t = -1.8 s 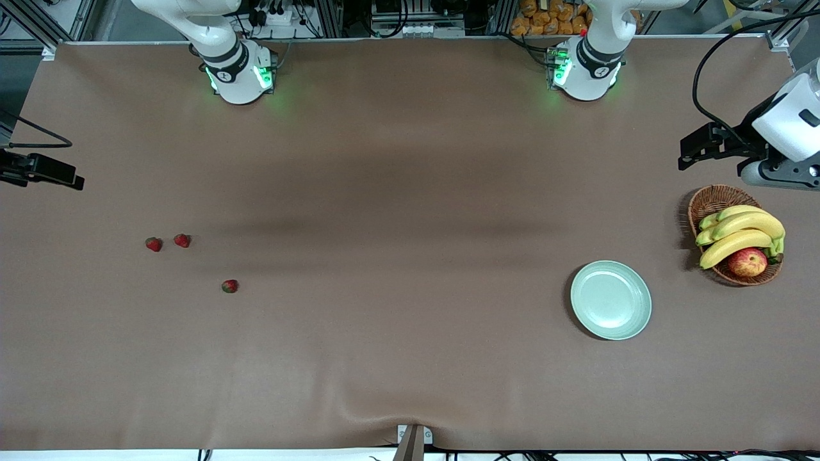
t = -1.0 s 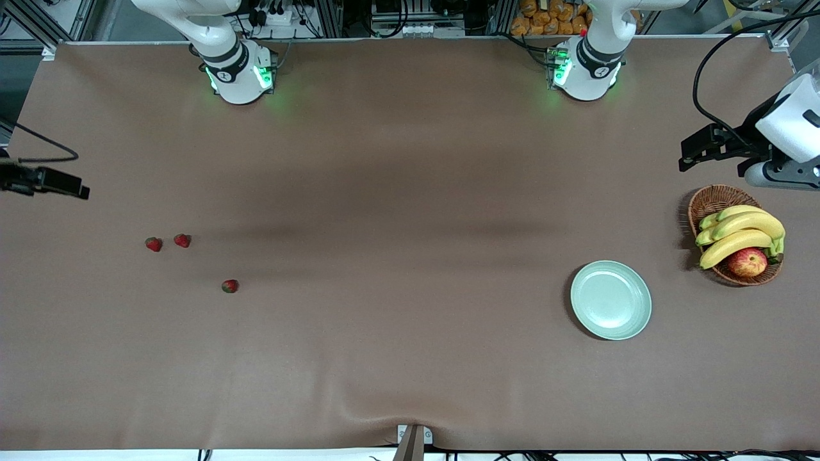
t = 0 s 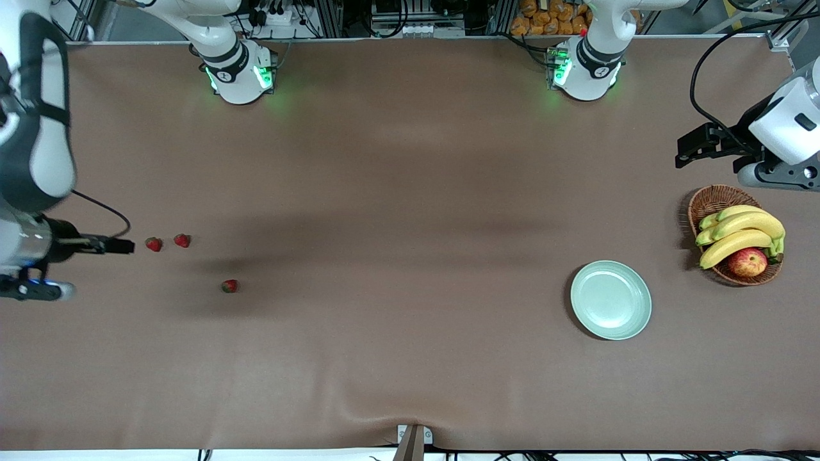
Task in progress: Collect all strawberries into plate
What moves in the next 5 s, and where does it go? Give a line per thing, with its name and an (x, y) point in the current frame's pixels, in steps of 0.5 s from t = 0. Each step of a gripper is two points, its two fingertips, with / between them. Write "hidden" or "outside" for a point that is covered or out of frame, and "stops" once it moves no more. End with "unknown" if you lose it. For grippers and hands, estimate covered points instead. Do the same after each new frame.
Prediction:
red strawberry: (182, 241) (182, 241) (182, 241) (182, 241) (182, 241) (182, 241) (182, 241) hidden hidden hidden (323, 260)
robot's left gripper: (678, 165)/(731, 169) (677, 165)/(730, 169) (675, 166)/(727, 170) (672, 166)/(724, 170) (672, 166)/(723, 170) (670, 166)/(722, 170) (672, 166)/(723, 170) (675, 167)/(726, 170) (674, 167)/(725, 170) (672, 169)/(723, 172) (666, 175)/(715, 177)
robot's right gripper: (91, 246)/(133, 249) (134, 257)/(168, 259) (153, 255)/(185, 255) (166, 243)/(197, 244) (169, 239)/(193, 240) (172, 237)/(193, 238) (176, 237)/(190, 238) (177, 238)/(187, 237) (162, 265)/(173, 265) (244, 272)/(255, 270) (334, 258)/(344, 253)

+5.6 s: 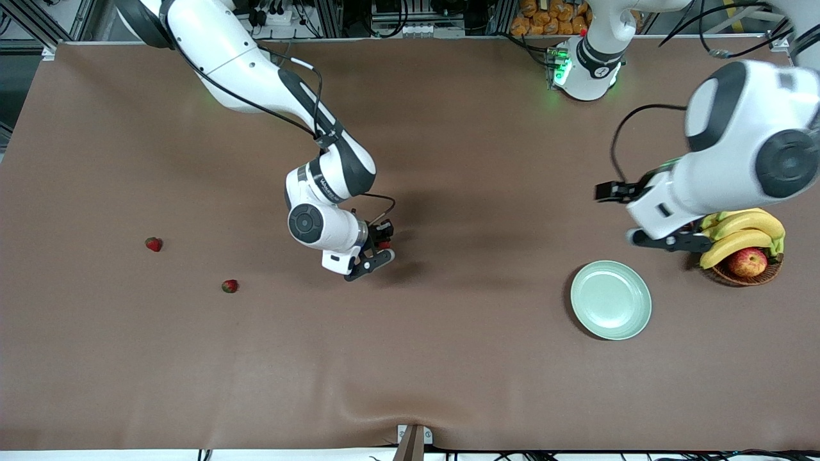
dark red strawberry: (229, 286) (229, 286) (229, 286) (229, 286) (229, 286) hidden hidden (229, 286) (229, 287) (231, 291) (248, 294)
robot's left gripper: (600, 198)/(645, 202) (520, 225)/(561, 221) (463, 263)/(497, 245) (410, 274)/(436, 249) (383, 268)/(405, 245) (379, 261)/(405, 242) (373, 263)/(400, 247) (369, 259)/(397, 244) (373, 259)/(396, 246) (378, 257)/(389, 250) (395, 258)/(404, 252)
robot's right gripper: (379, 243)/(388, 238) (374, 251)/(391, 241) (307, 279)/(338, 268) (226, 282)/(258, 277) (203, 289)/(235, 287) (207, 294)/(239, 292) (212, 289)/(243, 287) (219, 286)/(240, 284) (226, 284)/(236, 283) (223, 293)/(233, 292) (240, 296)/(251, 294)

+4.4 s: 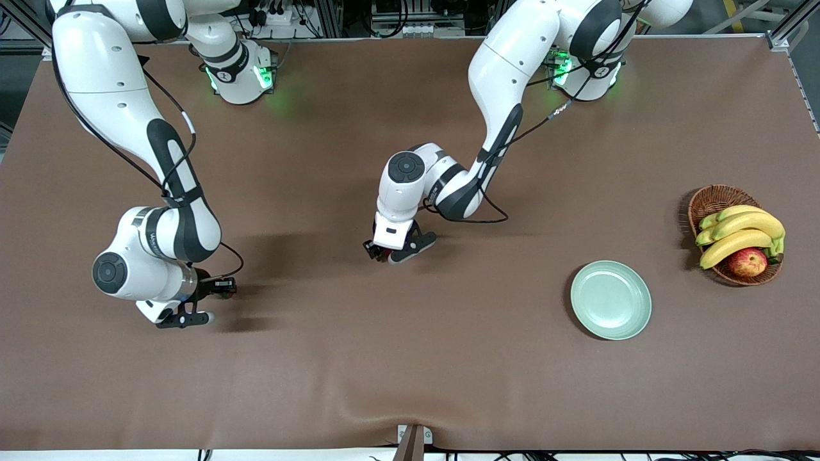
dark red strawberry: (228, 291) (244, 294) (293, 282) (351, 261) (377, 247) (380, 248) (379, 251) (379, 251) (379, 251) hidden hidden
robot's left gripper: (376, 258)/(392, 249) (385, 254)/(394, 249) (483, 290)/(490, 280) (596, 305)/(600, 293) (611, 314)/(615, 303) (615, 308)/(620, 298) (605, 313)/(620, 287) (512, 288)/(535, 262) (412, 271)/(441, 251) (368, 262)/(401, 252) (363, 253)/(397, 247)
robot's right gripper: (223, 291)/(234, 289) (233, 296)/(244, 295) (279, 289)/(289, 286) (351, 264)/(361, 260) (375, 246)/(385, 242) (367, 254)/(386, 247) (313, 281)/(345, 272) (215, 282)/(246, 282) (147, 276)/(182, 275) (127, 258)/(160, 254) (137, 251)/(169, 247)

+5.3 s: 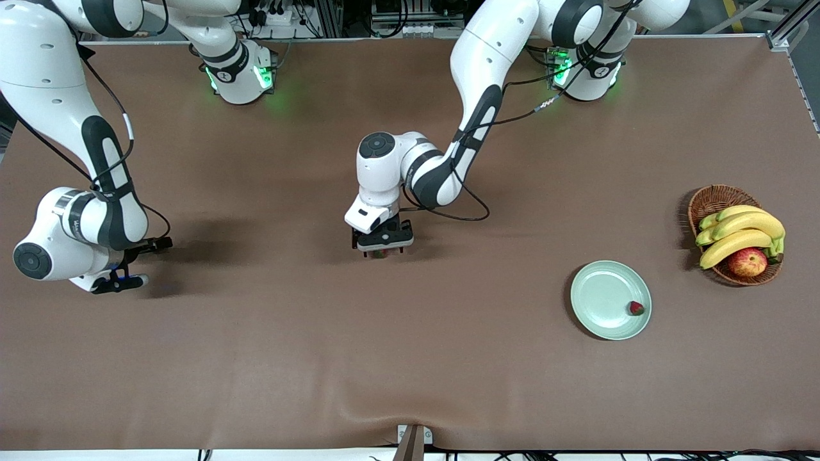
dark red strawberry: (379, 251) (380, 252) (382, 253) (381, 255) hidden hidden (612, 293) (606, 298) (598, 295) stops
red strawberry: (154, 243) (155, 245) (153, 250) (154, 270) (238, 286) (316, 281) (362, 264) stops
robot's left gripper: (365, 254)/(398, 250) (366, 256)/(399, 252) (375, 258)/(388, 256) (380, 263)/(390, 260) (485, 301)/(492, 291) (583, 303)/(586, 292) (614, 299)/(617, 288) (618, 311)/(624, 285) (549, 301)/(564, 269) (461, 284)/(482, 256) (381, 283)/(410, 268)
robot's right gripper: (138, 248)/(169, 242) (149, 242)/(164, 239) (149, 244)/(159, 242) (144, 270)/(155, 267) (237, 284)/(247, 279) (315, 279)/(325, 275) (361, 261)/(372, 258) (363, 259)/(374, 256) (344, 268)/(374, 260) (291, 279)/(324, 274) (181, 254)/(222, 249)

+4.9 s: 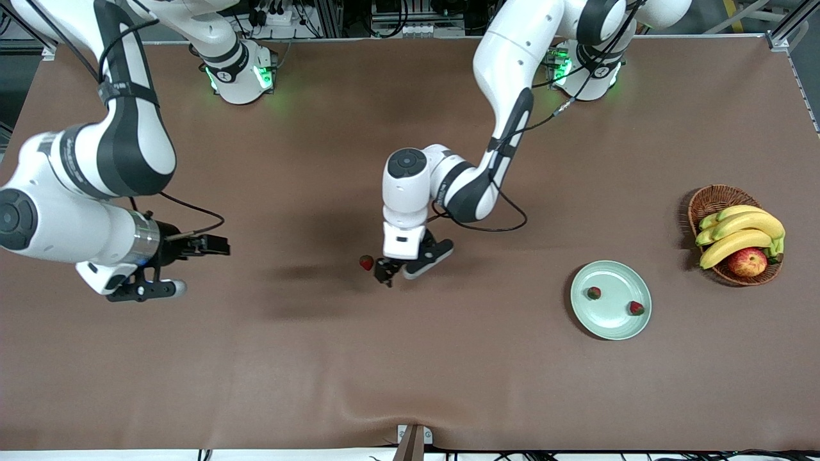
robot's left gripper: (389, 284)/(417, 266) (357, 263)/(390, 257) (355, 258)/(388, 255) (351, 265)/(384, 263) (349, 265)/(381, 263) (359, 266)/(370, 266) (356, 270)/(367, 269) (445, 318)/(454, 308) (547, 314)/(551, 302) (597, 293)/(599, 281) (621, 303)/(622, 291)
robot's right gripper: (190, 256)/(229, 251) (124, 239)/(167, 238) (46, 207)/(95, 211) (15, 184)/(65, 190) (24, 178)/(73, 183) (46, 177)/(94, 180) (57, 184)/(104, 186) (47, 191)/(97, 194) (25, 167)/(77, 170) (42, 171)/(91, 174) (32, 169)/(81, 173)

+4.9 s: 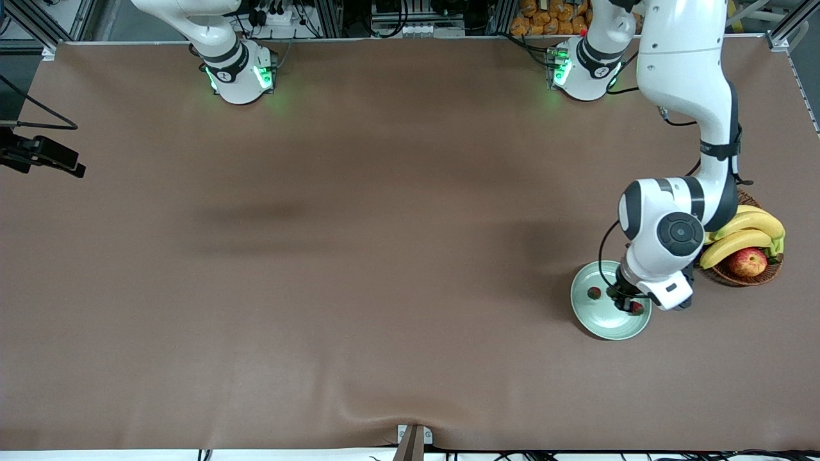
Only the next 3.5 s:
robot's left gripper: (617, 300)/(617, 288) (625, 313)/(626, 295) (646, 327)/(651, 292) (698, 290)/(713, 256) (699, 216)/(734, 193) (710, 176)/(763, 169) (686, 159)/(741, 162) (674, 163)/(728, 167)
robot's right gripper: (32, 169)/(82, 173) (28, 168)/(76, 173) (29, 168)/(78, 173) (31, 170)/(80, 175) (35, 170)/(83, 176) (40, 164)/(88, 170) (37, 155)/(85, 162) (41, 152)/(88, 158)

